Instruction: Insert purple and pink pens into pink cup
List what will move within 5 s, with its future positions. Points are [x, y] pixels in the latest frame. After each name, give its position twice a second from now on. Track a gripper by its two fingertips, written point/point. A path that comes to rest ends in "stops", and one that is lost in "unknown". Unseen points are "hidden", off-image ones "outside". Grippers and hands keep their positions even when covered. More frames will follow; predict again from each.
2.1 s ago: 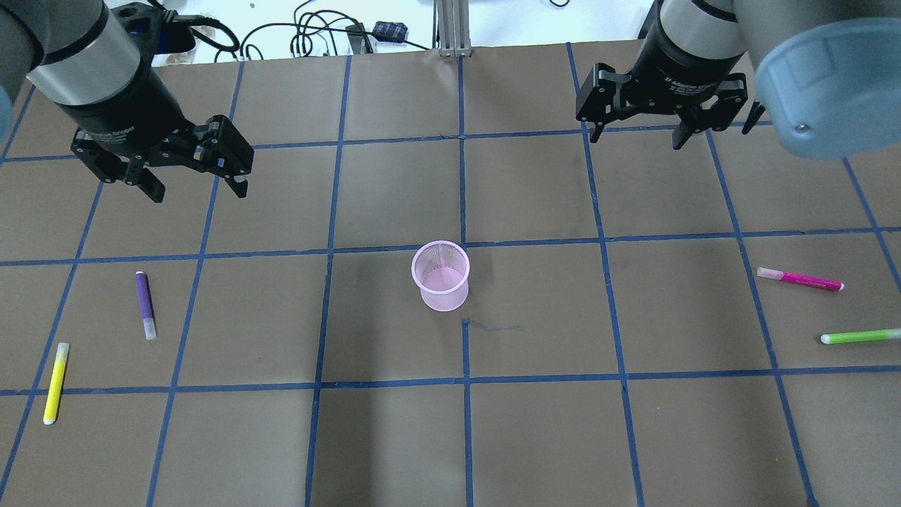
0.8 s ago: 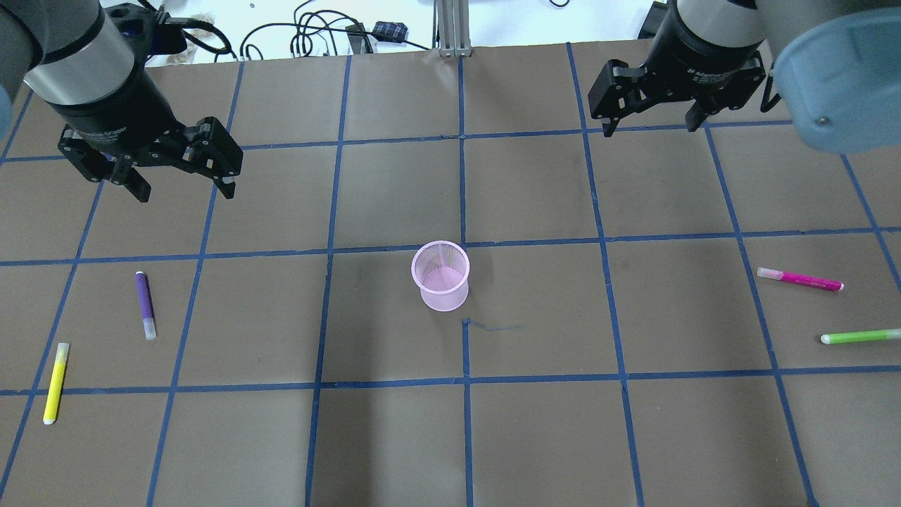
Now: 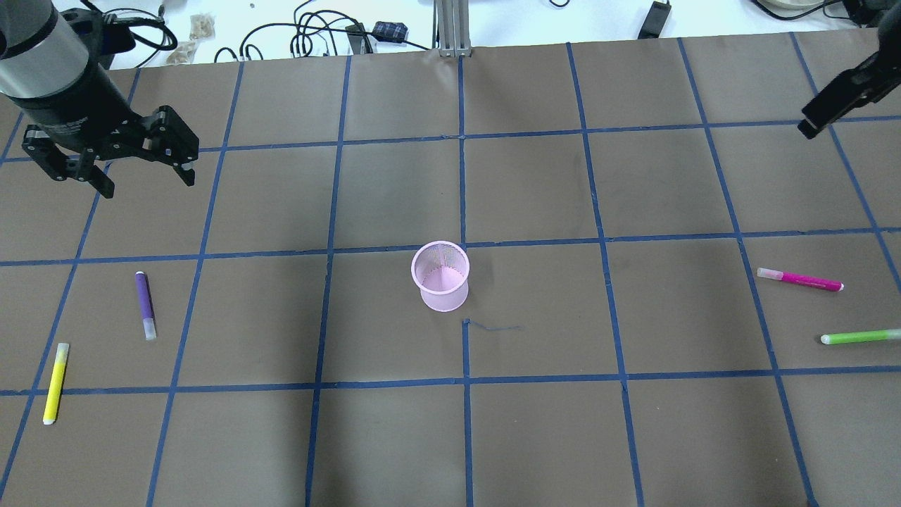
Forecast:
purple pen: [145, 306] [145, 306] [145, 306] [145, 306] [145, 306] [145, 306] [145, 306] [145, 306] [147, 305] [147, 294] [129, 259]
pink pen: [800, 279] [800, 279] [800, 279] [800, 279] [800, 279] [800, 279] [800, 276] [802, 274] [805, 262] [782, 232] [696, 208]
robot's left gripper: [116, 193]/[190, 181] [55, 216]/[121, 194] [65, 251]/[122, 225] [82, 273]/[134, 246] [98, 280]/[146, 255] [111, 286]/[158, 261] [118, 285]/[160, 263] [130, 284]/[157, 270] [136, 287]/[156, 277] [141, 281]/[149, 277] [119, 240]/[129, 236]
robot's right gripper: [807, 130]/[868, 97] [871, 169]/[898, 128] [881, 229]/[879, 185] [872, 289]/[860, 242] [839, 293]/[831, 249] [832, 293]/[825, 252] [827, 286]/[822, 265] [828, 284]/[825, 271] [839, 274]/[836, 261] [824, 238]/[821, 224] [736, 217]/[736, 204]

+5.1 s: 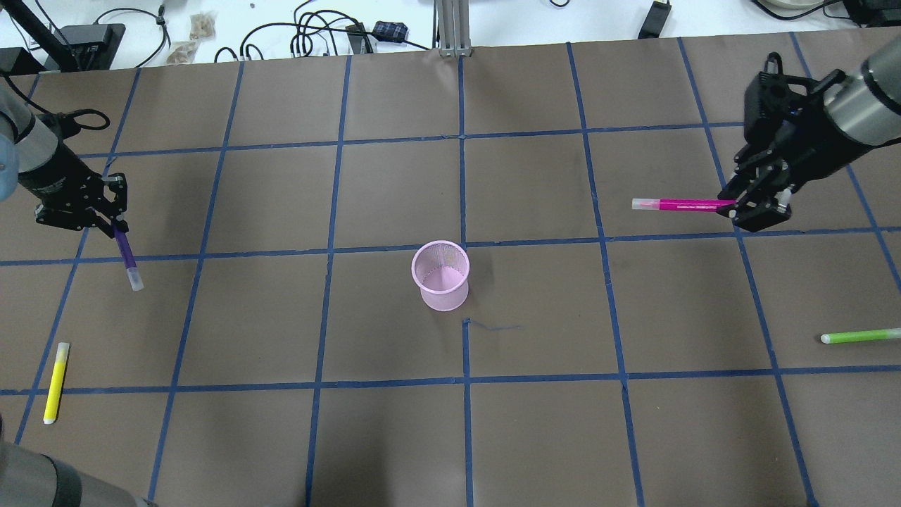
purple pen: [127, 255] [125, 248] [125, 248] [125, 248] [125, 244] [150, 212] [218, 193] [311, 198] [403, 203] [424, 215] [427, 229]
pink pen: [686, 206] [611, 215] [529, 240] [463, 265] [450, 275] stops
robot's left gripper: [117, 236]/[127, 232] [115, 225]/[125, 221] [115, 225]/[125, 221] [115, 224]/[125, 220] [115, 222]/[125, 218] [127, 196]/[138, 192] [209, 133]/[219, 131] [331, 122]/[342, 120] [402, 162]/[412, 159] [415, 194]/[425, 191] [414, 218]/[424, 215]
robot's right gripper: [721, 217]/[722, 203] [589, 240]/[593, 226] [518, 268]/[522, 252] [486, 267]/[488, 251] [468, 271]/[472, 243] [485, 242]/[498, 191] [573, 199]/[602, 149] [609, 184]/[673, 151] [608, 161]/[688, 153] [607, 161]/[687, 158] [606, 164]/[686, 161]

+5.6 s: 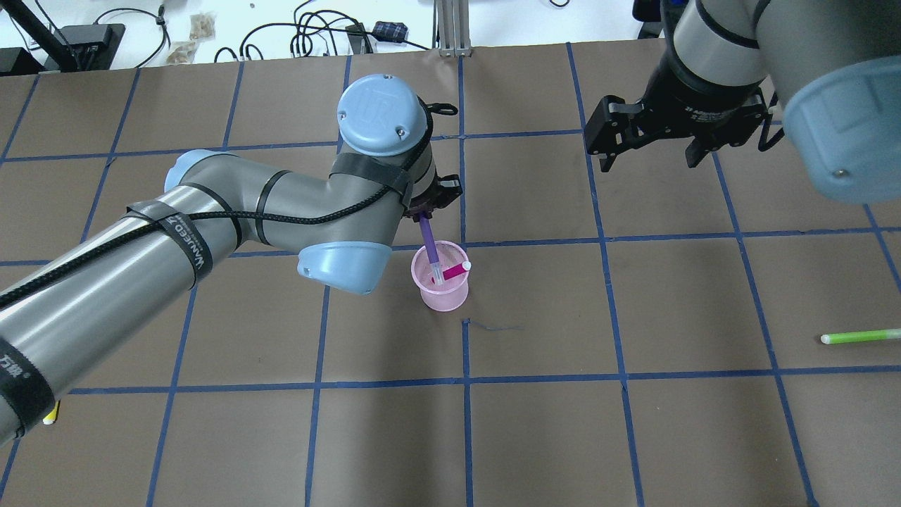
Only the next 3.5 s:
robot's left gripper: [418, 216]/[427, 214] [421, 222]/[431, 219] [416, 226]/[446, 218] [407, 217]/[454, 205] [338, 179]/[395, 167] [226, 169]/[291, 164] [193, 183]/[262, 180] [195, 188]/[263, 184]

